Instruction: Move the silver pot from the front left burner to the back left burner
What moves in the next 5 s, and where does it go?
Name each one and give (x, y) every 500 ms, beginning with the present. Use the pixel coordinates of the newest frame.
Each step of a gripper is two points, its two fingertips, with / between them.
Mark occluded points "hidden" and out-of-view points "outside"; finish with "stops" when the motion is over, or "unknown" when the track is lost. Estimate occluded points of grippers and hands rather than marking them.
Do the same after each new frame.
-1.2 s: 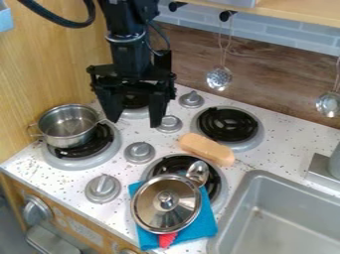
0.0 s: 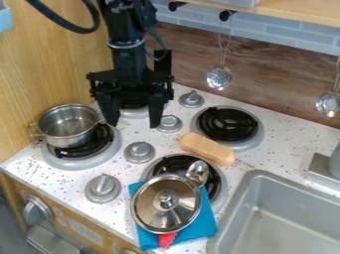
silver pot: (68, 126) (68, 126) (68, 126) (68, 126) (68, 126) (68, 126) (67, 125) (67, 122) (78, 115) (99, 110) (120, 105)
black robot gripper: (113, 126)/(154, 127) (106, 109)/(143, 112) (98, 103)/(130, 107) (91, 108)/(121, 113) (85, 116)/(115, 122) (82, 124)/(109, 130) (85, 128)/(102, 134) (90, 126)/(95, 131) (100, 121)/(104, 126) (115, 118)/(119, 123) (131, 116)/(134, 120)

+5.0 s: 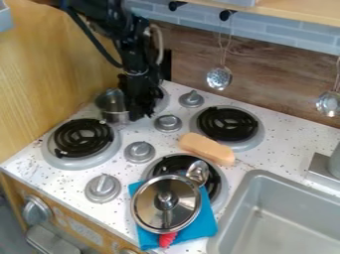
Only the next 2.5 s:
silver pot: (120, 105) (133, 98) (139, 90) (141, 88) (143, 85) (145, 83)
black robot gripper: (131, 116)/(134, 120) (143, 109)/(145, 113) (148, 101)/(150, 106) (149, 98)/(153, 106) (148, 94)/(155, 107) (148, 91)/(158, 108)

